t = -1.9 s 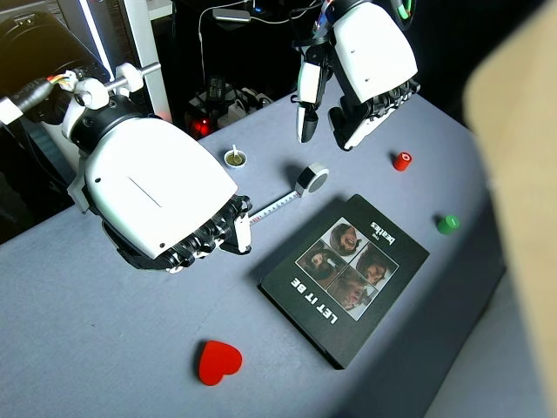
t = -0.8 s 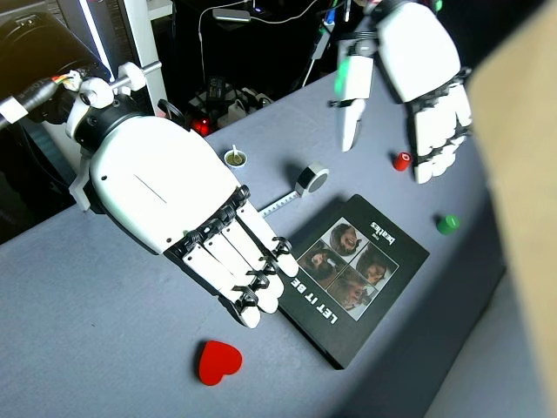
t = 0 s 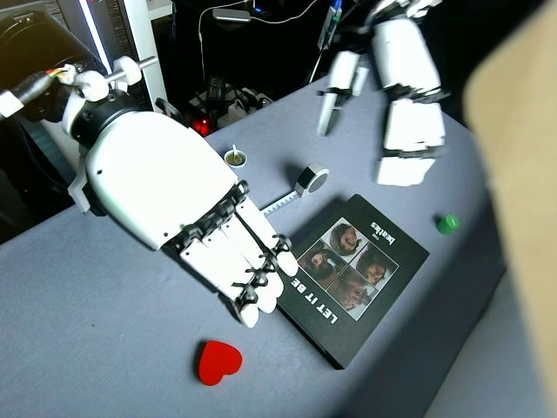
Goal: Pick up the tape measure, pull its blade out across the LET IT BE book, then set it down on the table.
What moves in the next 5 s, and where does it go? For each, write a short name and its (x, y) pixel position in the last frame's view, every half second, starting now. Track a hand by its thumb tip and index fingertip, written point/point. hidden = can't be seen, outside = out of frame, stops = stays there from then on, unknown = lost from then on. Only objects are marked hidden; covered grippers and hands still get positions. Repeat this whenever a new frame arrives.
silver tape measure: (312, 179) (312, 179) (312, 179) (312, 179) (312, 179) (310, 177) (307, 172) (326, 170) (344, 167) (374, 165) (399, 164)
left robot hand: (211, 189)/(292, 273) (215, 187)/(299, 268) (214, 187)/(295, 266) (215, 187)/(296, 265) (215, 186)/(297, 264) (216, 185)/(298, 263) (217, 184)/(298, 261) (243, 187)/(318, 255) (270, 190)/(338, 250) (310, 207)/(373, 255) (340, 228)/(405, 258)
right robot hand: (323, 133)/(384, 181) (301, 138)/(339, 180) (295, 146)/(326, 186) (294, 152)/(322, 191) (292, 158)/(318, 196) (293, 165)/(312, 197) (295, 173)/(303, 192) (312, 170)/(321, 192) (329, 167)/(338, 192) (355, 165)/(368, 193) (377, 163)/(394, 192)

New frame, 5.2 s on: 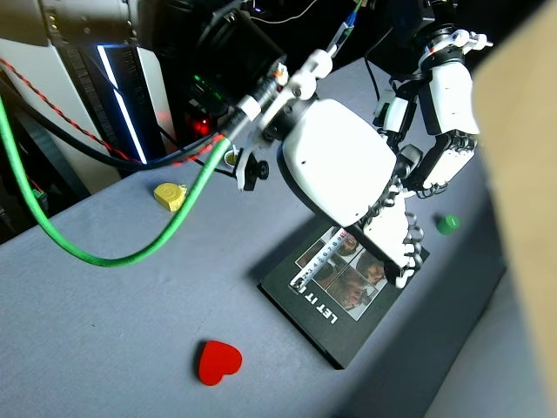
left robot hand: (347, 235)/(413, 258) (344, 257)/(406, 281) (340, 261)/(402, 284) (332, 265)/(393, 289) (331, 265)/(391, 287) (331, 265)/(388, 289) (331, 265)/(388, 289) (331, 265)/(378, 286) (333, 267)/(341, 276) (326, 277)/(334, 286) (309, 301)/(318, 310)

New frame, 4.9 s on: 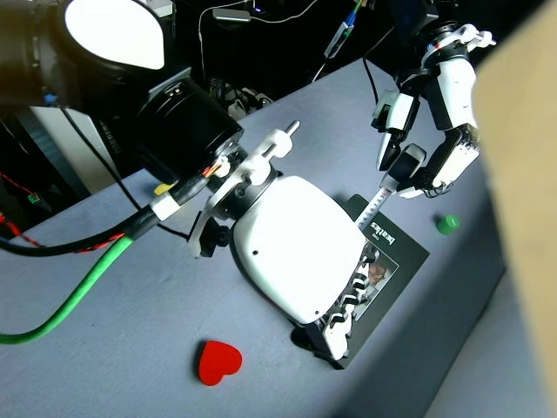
left robot hand: (312, 296)/(320, 305) (299, 320)/(308, 330) (281, 353)/(291, 362) (269, 376)/(278, 385) (264, 385)/(273, 394) (260, 390)/(270, 400) (257, 389)/(274, 403) (257, 373)/(301, 398) (264, 347)/(345, 391) (271, 321)/(381, 379) (277, 293)/(378, 348)

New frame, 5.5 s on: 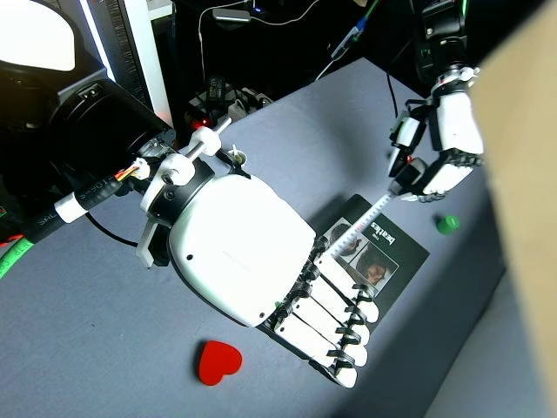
silver tape measure: (409, 176) (412, 181) (416, 181) (409, 177) (398, 161) (387, 144) (364, 142) (346, 156) (343, 172) stops
left robot hand: (284, 265)/(375, 318) (284, 264)/(375, 317) (284, 263)/(374, 315) (284, 261)/(373, 312) (283, 258)/(370, 309) (282, 255)/(367, 307) (282, 252)/(370, 303) (281, 251)/(368, 302) (281, 247)/(364, 296) (281, 235)/(342, 276) (281, 223)/(320, 255)
right robot hand: (392, 174)/(403, 198) (394, 179)/(405, 203) (398, 179)/(409, 202) (391, 174)/(402, 197) (381, 158)/(391, 181) (371, 142)/(380, 165) (349, 138)/(356, 161) (330, 149)/(340, 174) (328, 154)/(353, 188) (346, 159)/(375, 183) (364, 165)/(398, 177)

